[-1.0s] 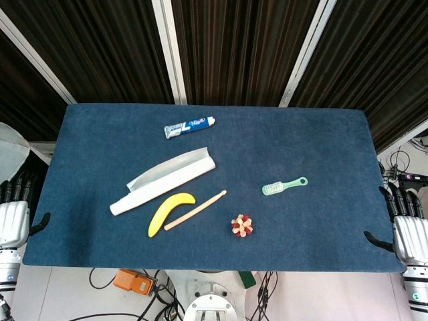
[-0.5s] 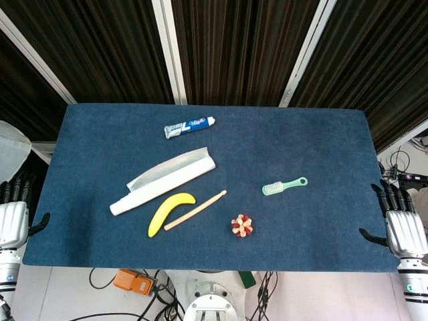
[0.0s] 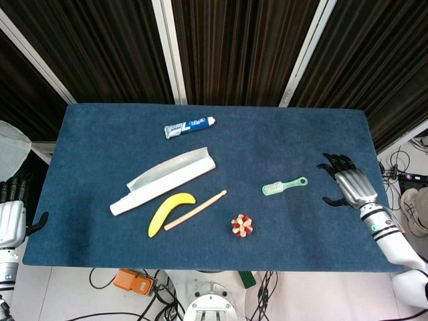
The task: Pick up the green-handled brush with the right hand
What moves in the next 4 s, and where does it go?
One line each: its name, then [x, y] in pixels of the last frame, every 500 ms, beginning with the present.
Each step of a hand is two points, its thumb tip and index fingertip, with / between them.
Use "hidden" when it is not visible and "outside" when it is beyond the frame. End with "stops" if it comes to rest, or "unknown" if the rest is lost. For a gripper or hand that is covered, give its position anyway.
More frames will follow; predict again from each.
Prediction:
green-handled brush: [284, 186] [284, 186] [284, 186] [284, 186] [283, 186] [282, 186] [278, 183] [265, 176] [252, 168]
right robot hand: [324, 199]/[318, 166] [300, 191]/[293, 170] [297, 189]/[292, 177] [293, 188]/[290, 179] [291, 187]/[288, 179] [290, 187]/[288, 179] [286, 185]/[284, 177] [274, 178]/[271, 170] [261, 169]/[258, 161]

